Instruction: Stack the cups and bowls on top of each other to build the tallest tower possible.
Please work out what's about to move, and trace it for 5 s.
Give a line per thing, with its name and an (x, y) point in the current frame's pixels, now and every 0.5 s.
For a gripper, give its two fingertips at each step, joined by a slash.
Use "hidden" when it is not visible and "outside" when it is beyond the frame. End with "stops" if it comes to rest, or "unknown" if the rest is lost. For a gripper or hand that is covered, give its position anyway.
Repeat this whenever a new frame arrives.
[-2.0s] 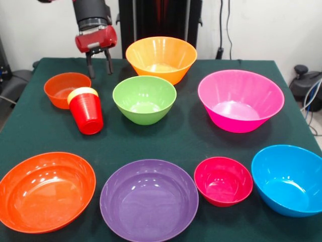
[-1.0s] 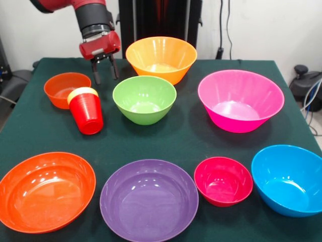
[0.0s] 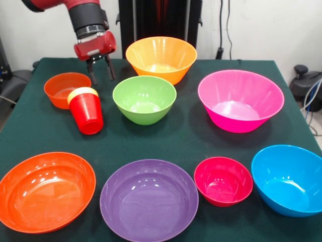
nested red and yellow cups: (86, 110) (86, 110) (86, 110) (86, 110) (83, 112) (84, 112) (84, 112) (81, 114) (79, 115) stops
small orange bowl: (67, 90) (66, 90) (66, 90) (66, 90) (66, 91) (65, 91) (69, 91) (73, 94) stops
gripper: (111, 79)/(98, 83) (107, 79)/(94, 83) (101, 79)/(88, 84) (94, 84)/(81, 88) (91, 90)/(79, 94) (97, 92)/(84, 96) (99, 92)/(86, 96) (97, 92)/(83, 96) (85, 89)/(70, 93) (79, 88)/(64, 92) (79, 89)/(64, 92)

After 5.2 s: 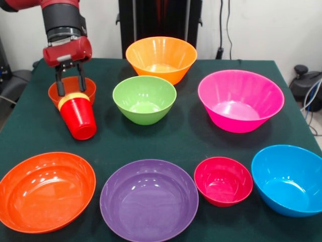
nested red and yellow cups: (78, 115) (78, 115) (74, 117) (63, 120) (60, 121) (61, 120) (63, 120) (66, 122) (71, 122) stops
small orange bowl: (72, 94) (72, 94) (71, 94) (70, 94) (70, 94) (70, 94) (70, 94) (70, 94) (70, 94) (69, 93) (65, 91)
gripper: (81, 90)/(66, 94) (98, 95)/(82, 99) (99, 95)/(84, 99) (84, 92)/(69, 95) (65, 86)/(50, 88) (62, 85)/(47, 88) (76, 90)/(62, 93) (91, 94)/(77, 98) (101, 97)/(88, 101) (101, 96)/(88, 100) (91, 94)/(78, 98)

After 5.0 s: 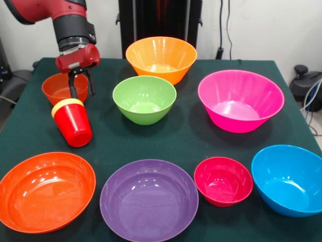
nested red and yellow cups: (72, 122) (72, 122) (72, 122) (72, 122) (72, 122) (72, 122) (72, 122) (73, 123) (72, 125) (72, 128) (74, 130)
gripper: (91, 94)/(78, 98) (91, 93)/(78, 97) (97, 94)/(84, 98) (95, 96)/(82, 101) (92, 100)/(79, 105) (88, 103)/(76, 108) (85, 102)/(73, 108) (85, 102)/(72, 108) (83, 105)/(70, 111) (85, 109)/(71, 115) (90, 110)/(75, 116)

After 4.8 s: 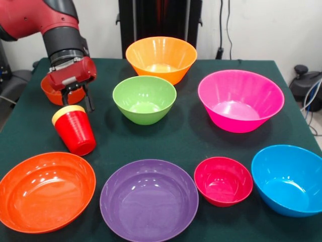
nested red and yellow cups: (74, 130) (73, 130) (73, 131) (73, 132) (73, 132) (68, 129) (70, 131) (74, 129) (57, 118) (57, 110) (86, 109)
gripper: (89, 110)/(74, 116) (88, 111)/(72, 117) (85, 115)/(70, 120) (87, 118)/(73, 123) (89, 118)/(76, 124) (82, 122)/(82, 122) (86, 124)/(86, 124) (91, 122)/(91, 122) (74, 113)/(74, 113) (77, 104)/(77, 104) (105, 103)/(105, 103)

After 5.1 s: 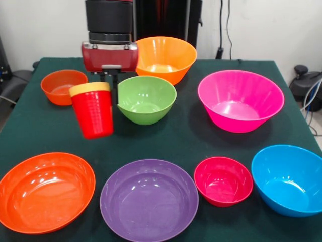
nested red and yellow cups: (92, 109) (102, 107) (87, 95) (76, 92) (70, 91) (61, 85) (58, 89) (66, 107) (86, 139) (102, 166) (134, 173)
gripper: (113, 104)/(113, 104) (122, 102)/(122, 102) (106, 92)/(106, 92) (96, 89)/(96, 89) (92, 93)/(92, 93) (84, 80)/(84, 80) (79, 85)/(79, 85) (92, 102)/(92, 102) (111, 134)/(111, 134) (126, 163)/(126, 163) (153, 169)/(153, 169)

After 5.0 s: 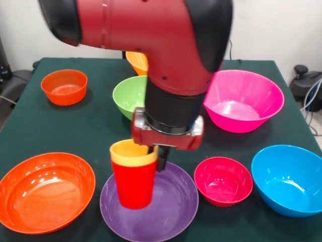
nested red and yellow cups: (134, 173) (165, 172) (189, 169) (212, 171) (224, 180) (223, 191) (219, 200) (216, 204) (216, 201) (214, 187) (211, 164)
small crimson bowl: (223, 181) (223, 181) (223, 181) (224, 181) (224, 181) (227, 190) (229, 199) (224, 200) (223, 200) (222, 198) (215, 193)
gripper: (153, 169)/(153, 169) (184, 168)/(184, 168) (210, 165)/(210, 165) (239, 165)/(239, 165) (249, 175)/(249, 175) (245, 185)/(245, 185) (239, 196)/(239, 196) (236, 198)/(236, 198) (236, 198)/(236, 198) (234, 182)/(234, 182) (231, 158)/(231, 158)

